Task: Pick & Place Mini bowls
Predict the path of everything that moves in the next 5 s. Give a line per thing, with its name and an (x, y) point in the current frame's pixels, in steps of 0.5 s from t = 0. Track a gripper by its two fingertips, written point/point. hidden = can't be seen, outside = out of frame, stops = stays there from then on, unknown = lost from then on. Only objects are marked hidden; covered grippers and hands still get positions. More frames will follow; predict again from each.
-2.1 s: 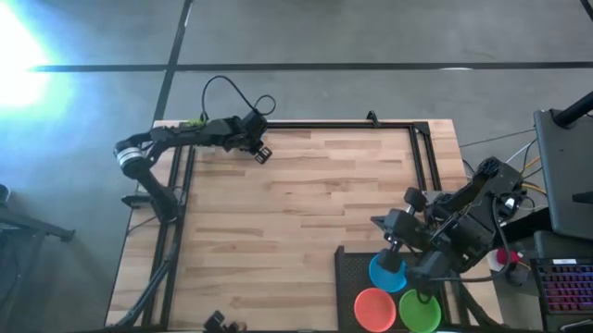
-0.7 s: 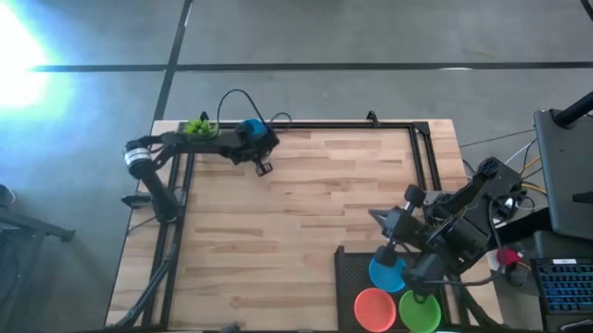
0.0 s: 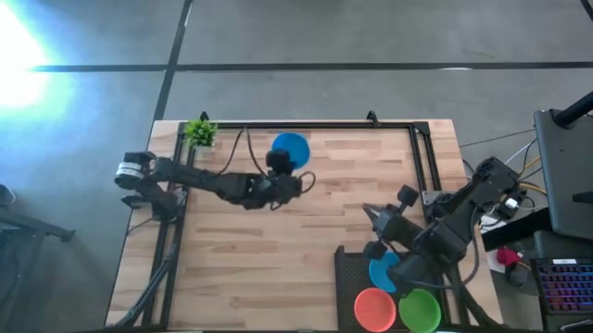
blue mini bowl: (290, 151) (304, 164) (308, 171) (312, 178) (313, 180) (313, 181) (312, 182) (313, 181) (318, 181) (337, 189) (360, 226)
robot's left gripper: (293, 162)/(293, 162) (305, 176)/(305, 176) (307, 185)/(307, 185) (308, 186)/(308, 186) (308, 191)/(308, 191) (309, 192)/(308, 192) (310, 192)/(308, 193) (310, 190)/(307, 193) (308, 194)/(306, 197) (304, 200)/(303, 204) (292, 190)/(293, 195)
robot's right gripper: (363, 205)/(364, 204) (348, 192)/(354, 184) (336, 188)/(342, 180) (329, 184)/(334, 176) (328, 181)/(332, 176) (330, 177)/(330, 177) (330, 178)/(330, 177) (330, 173)/(330, 173) (332, 169)/(332, 169) (349, 172)/(349, 172) (366, 207)/(366, 207)

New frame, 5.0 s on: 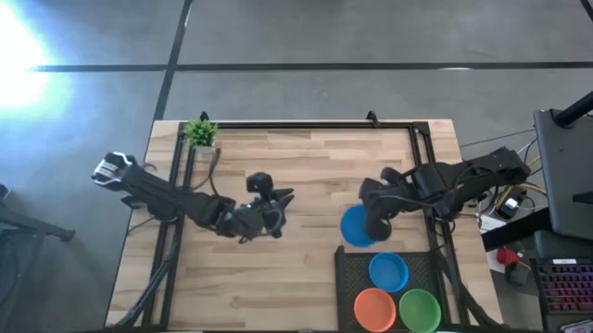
blue mini bowl: (360, 226) (379, 251) (386, 264) (387, 267) stops
robot's left gripper: (292, 190)/(293, 195) (283, 187)/(283, 188) stops
robot's right gripper: (366, 207)/(366, 207) (384, 234)/(384, 234) (399, 244)/(400, 244) (398, 253)/(398, 253) (396, 257)/(397, 254) (397, 257)/(399, 252) (400, 250)/(400, 250) (402, 253)/(402, 253) (399, 254)/(399, 254) stops

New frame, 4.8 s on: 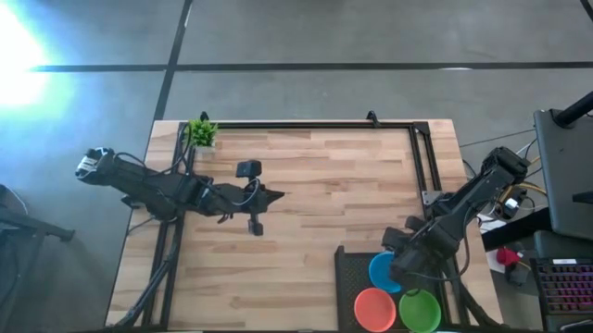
robot's left gripper: (283, 192)/(283, 192) (283, 193)/(283, 193) (266, 191)/(266, 191) (238, 187)/(238, 187) (217, 187)/(217, 187) (198, 182)/(198, 182) (193, 181)/(193, 181) (193, 181)/(193, 181) (193, 181)/(193, 181) (192, 178)/(192, 178) (201, 182)/(201, 182)
robot's right gripper: (397, 255)/(397, 255) (396, 255)/(396, 255) (368, 251)/(368, 251) (378, 253)/(378, 253) (395, 237)/(395, 237) (401, 229)/(401, 229) (408, 217)/(408, 217) (412, 211)/(412, 211) (418, 205)/(418, 205) (428, 196)/(428, 196) (420, 203)/(420, 203)

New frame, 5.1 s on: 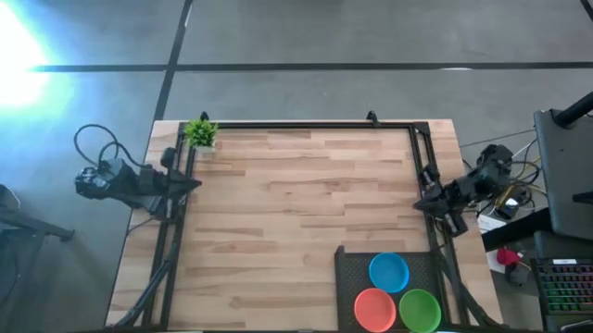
robot's left gripper: (204, 185)/(204, 185) (216, 193)/(216, 193) (226, 200)/(226, 200) (231, 204)/(231, 204) stops
robot's right gripper: (414, 206)/(414, 206) (405, 215)/(405, 215) (405, 215)/(405, 215) (397, 223)/(397, 223) (391, 230)/(391, 230) (386, 221)/(386, 221) stops

